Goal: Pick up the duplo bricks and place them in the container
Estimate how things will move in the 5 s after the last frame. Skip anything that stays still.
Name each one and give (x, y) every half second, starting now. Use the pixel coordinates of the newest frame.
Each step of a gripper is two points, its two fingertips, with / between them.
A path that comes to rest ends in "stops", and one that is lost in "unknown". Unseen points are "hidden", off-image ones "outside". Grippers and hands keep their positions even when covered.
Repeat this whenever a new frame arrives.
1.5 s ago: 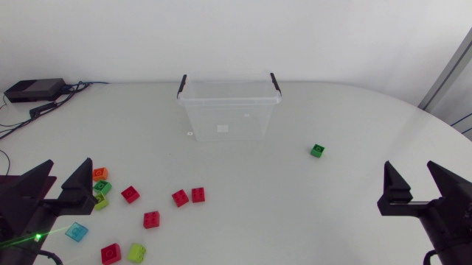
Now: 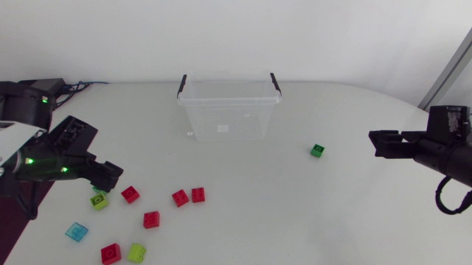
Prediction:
red duplo brick: (130, 194) (130, 194) (130, 194) (145, 166) (163, 130) (182, 95) (192, 97) (200, 110) (206, 119) stops
green duplo brick: (317, 151) (317, 151) (317, 151) hidden hidden hidden hidden hidden hidden (251, 123) (254, 124)
robot's left gripper: (97, 161)/(125, 176) (117, 185)/(134, 204) (129, 191)/(139, 204) (129, 192)/(134, 200) (142, 136)/(148, 144) (179, 95)/(185, 101) (204, 75)/(211, 78) (191, 68)/(211, 77) (135, 100)/(156, 123) (109, 172)/(120, 206) (108, 211)/(112, 250)
robot's right gripper: (364, 137)/(397, 138) (352, 165)/(379, 158) (340, 156)/(360, 143) (321, 158)/(334, 146) (310, 157)/(320, 147) (312, 156)/(316, 152) (300, 134)/(305, 127) (273, 83)/(280, 76) (251, 78)/(258, 72) (244, 80)/(262, 64) (295, 62)/(326, 44)

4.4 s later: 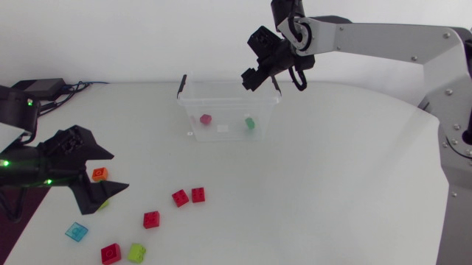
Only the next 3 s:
red duplo brick: (111, 254) (111, 254) (111, 254) (112, 243) (135, 197) (165, 142) (194, 88)
robot's left gripper: (115, 161)/(129, 192) (109, 205)/(114, 243) (110, 231)/outside (118, 243)/(118, 261) (126, 177)/(130, 191) (176, 91)/(182, 100) (199, 77)/(205, 84)
robot's right gripper: (243, 85)/(259, 71) (286, 56)/(316, 37) (336, 82)/(373, 65) (351, 127)/(389, 113) (292, 187)/(315, 162) (243, 213)/(256, 182) (220, 214)/(230, 183)

